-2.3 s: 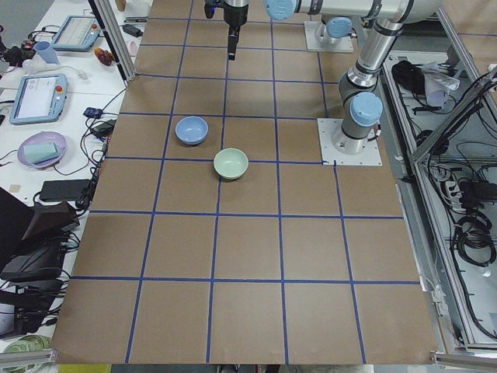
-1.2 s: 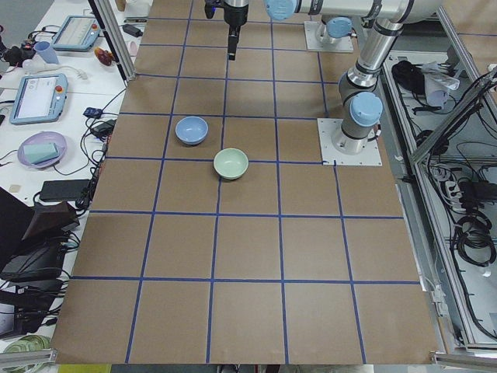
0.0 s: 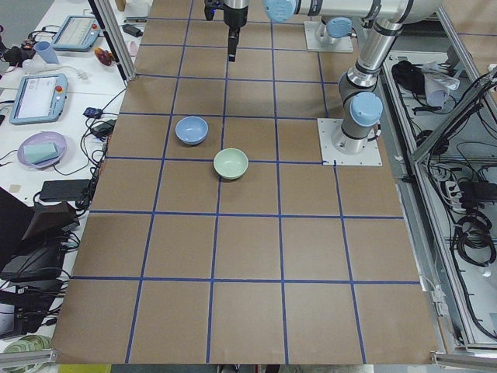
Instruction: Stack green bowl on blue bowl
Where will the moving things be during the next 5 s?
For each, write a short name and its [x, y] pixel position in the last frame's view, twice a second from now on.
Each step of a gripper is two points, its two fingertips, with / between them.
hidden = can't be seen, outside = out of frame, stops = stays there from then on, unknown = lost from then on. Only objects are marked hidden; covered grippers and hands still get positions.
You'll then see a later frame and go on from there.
robot's left gripper: [232, 62]/[234, 47] [229, 73]/[231, 57] [225, 105]/[227, 87] [223, 133]/[224, 114] [220, 157]/[222, 137] [221, 177]/[224, 158] [229, 186]/[231, 166] [231, 187]/[233, 167] [232, 188]/[234, 170] [233, 183]/[233, 176] [232, 181]/[233, 178]

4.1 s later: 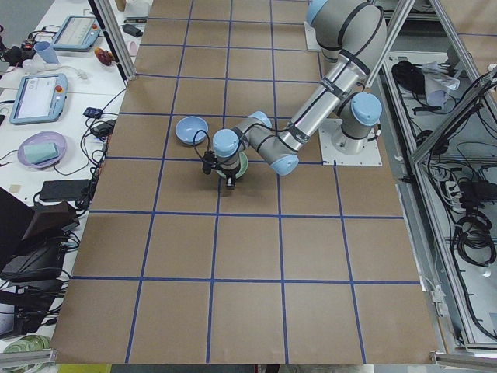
green bowl: [231, 164] [231, 164] [231, 163] [231, 163] [228, 160] [222, 151] [212, 139] [199, 125] [195, 126] [191, 127] [191, 128]
robot's left gripper: [232, 187]/[234, 171] [233, 183]/[233, 176] [232, 181]/[232, 178] [231, 179]/[231, 177] [229, 177]/[229, 175] [221, 169]/[222, 166] [212, 155]/[212, 153] [200, 140]/[200, 138] [194, 137]/[194, 135] [190, 140]/[190, 138] [190, 140]/[190, 137]

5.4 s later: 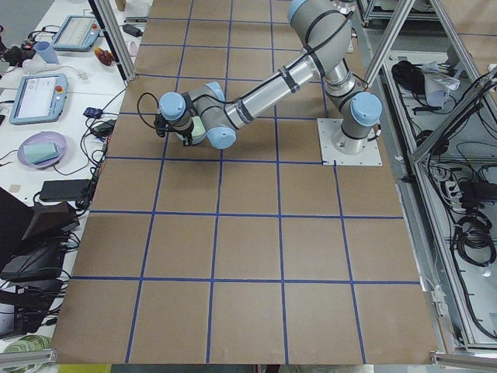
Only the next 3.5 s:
robot's left gripper: [190, 140]/[190, 133] [190, 139]/[189, 129] [197, 124]/[198, 106] [213, 89]/[215, 70] [225, 61]/[226, 44] [228, 52]/[231, 37] stops

